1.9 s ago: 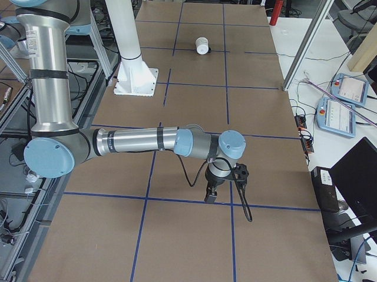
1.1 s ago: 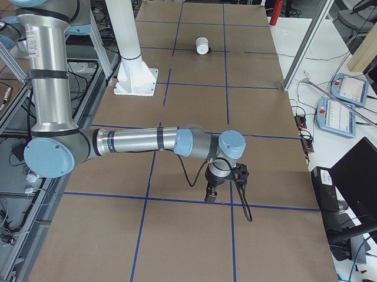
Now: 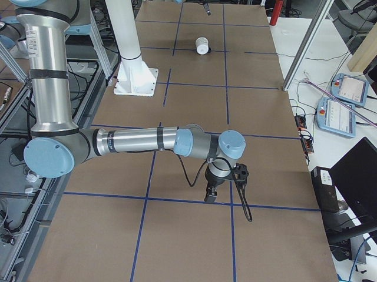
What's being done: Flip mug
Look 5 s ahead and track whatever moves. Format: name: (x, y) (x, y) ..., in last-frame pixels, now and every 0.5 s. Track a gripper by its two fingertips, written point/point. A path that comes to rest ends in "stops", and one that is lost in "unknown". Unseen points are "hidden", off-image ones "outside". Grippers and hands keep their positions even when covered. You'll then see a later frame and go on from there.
white mug: (203, 46) (203, 46) (203, 46) (203, 46) (203, 46) (202, 46) (204, 48) (207, 50) (208, 56) (206, 67) (204, 75)
left gripper: (210, 15)/(209, 14) (207, 21)/(207, 20) (205, 29)/(205, 27) (206, 37)/(206, 36) (203, 42)/(203, 40) (201, 44)/(201, 42) (204, 47)/(204, 45) (208, 50)/(208, 48) (210, 57)/(210, 55) (208, 70)/(209, 68) (208, 75)/(209, 73)

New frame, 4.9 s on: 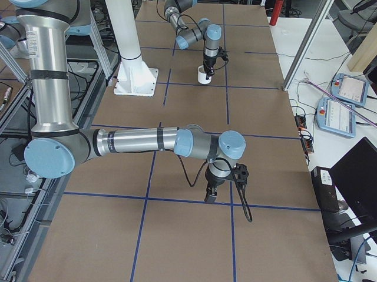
left gripper: (207, 79)/(208, 77) (211, 65)/(211, 63) (214, 51)/(214, 49) (217, 37)/(217, 35) outside outside outside outside outside outside outside

